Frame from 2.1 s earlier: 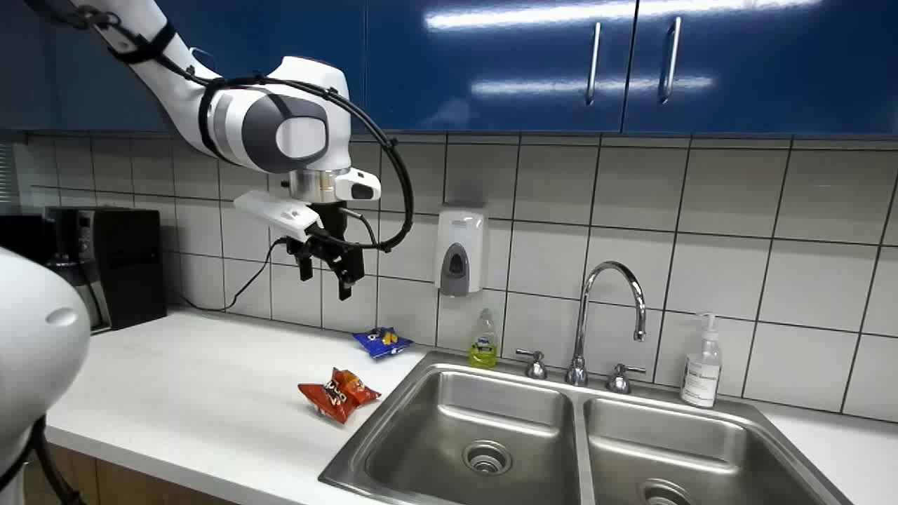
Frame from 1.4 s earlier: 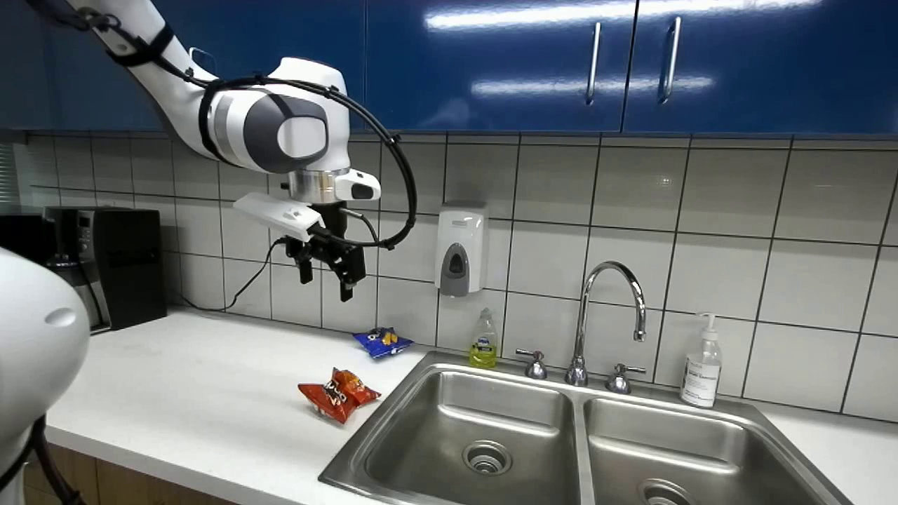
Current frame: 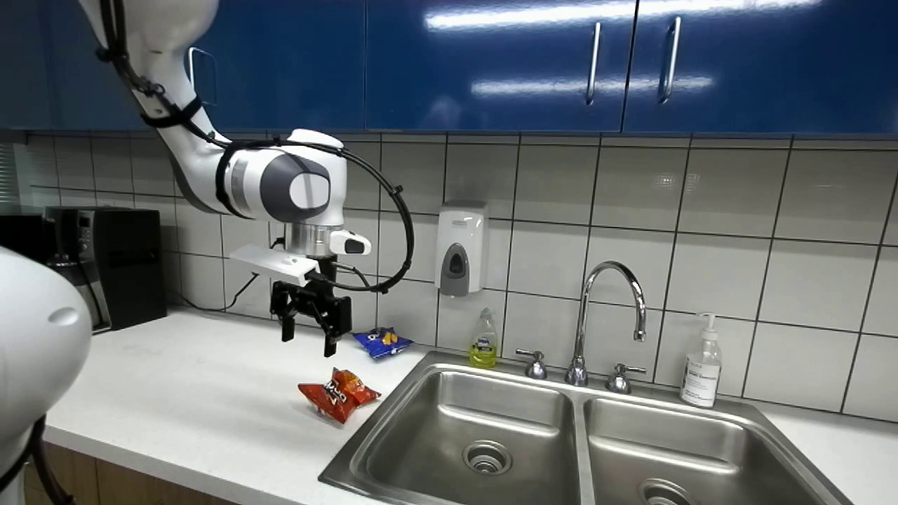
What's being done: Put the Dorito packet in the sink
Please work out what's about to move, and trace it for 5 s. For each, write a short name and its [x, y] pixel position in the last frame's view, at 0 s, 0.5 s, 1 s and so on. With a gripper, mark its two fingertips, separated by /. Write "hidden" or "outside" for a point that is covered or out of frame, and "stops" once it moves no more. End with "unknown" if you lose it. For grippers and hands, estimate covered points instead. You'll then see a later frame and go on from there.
red Doritos packet: [338, 396] [338, 396] [338, 396] [338, 396] [338, 396] [338, 396] [338, 397] [343, 393] [346, 385] [349, 376] [351, 367]
gripper: [330, 354]/[289, 342] [339, 364]/[300, 351] [350, 376]/[313, 364] [353, 384]/[317, 373] [353, 389]/[318, 378] [356, 393]/[321, 381] [351, 396]/[329, 388] [344, 390]/[340, 389] [345, 386]/[344, 385] [347, 377]/[347, 377] [350, 362]/[349, 362]

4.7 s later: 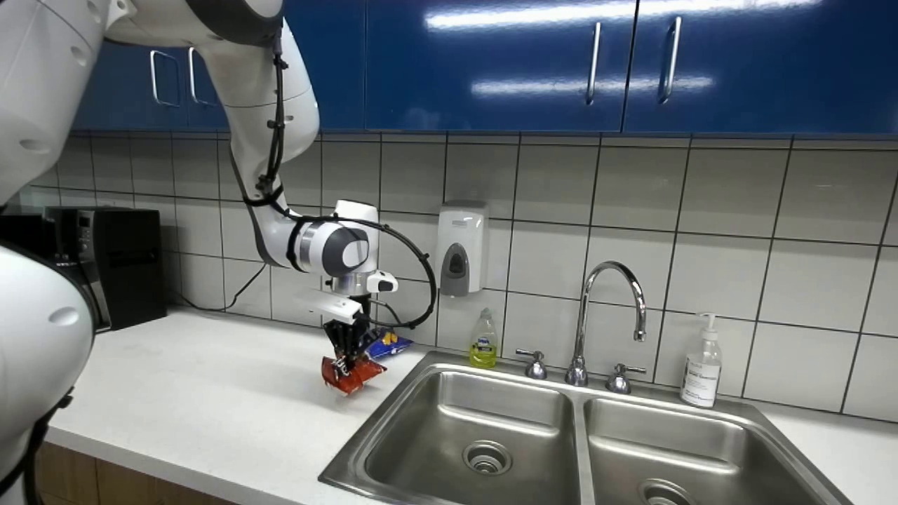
red Doritos packet: [351, 372] [351, 364] [372, 363] [399, 365] [426, 367] [451, 374] [473, 400] [485, 444] [487, 481] [487, 494] [487, 494]
gripper: [349, 369]/[348, 368] [349, 360]/[348, 360] [355, 355]/[354, 355] [389, 355]/[388, 354] [424, 363]/[424, 362] [450, 367]/[449, 367] [471, 391]/[471, 391] [486, 440]/[485, 439] [484, 485]/[484, 484] [485, 494]/[484, 493] [497, 495]/[479, 478]

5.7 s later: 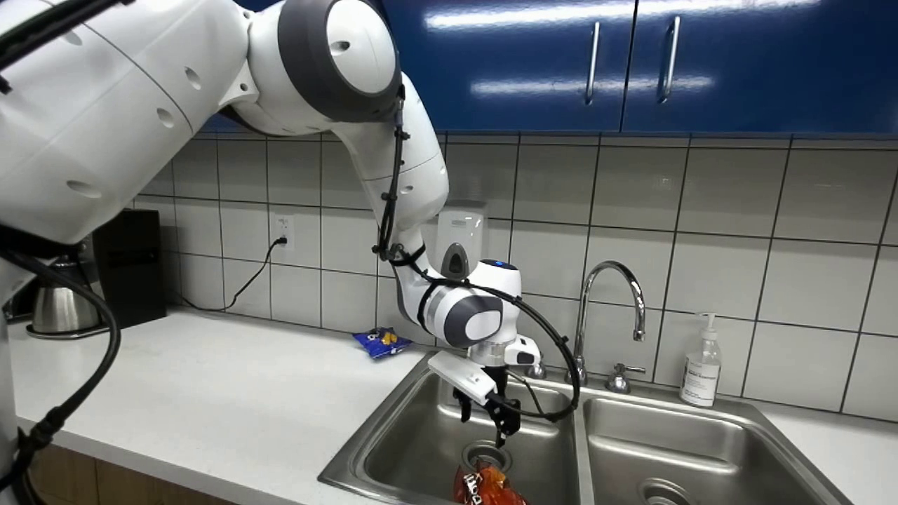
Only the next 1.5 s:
gripper: [501, 447]/[467, 424] [469, 417]/[430, 403] [437, 405]/[392, 396] [413, 385]/[364, 377]

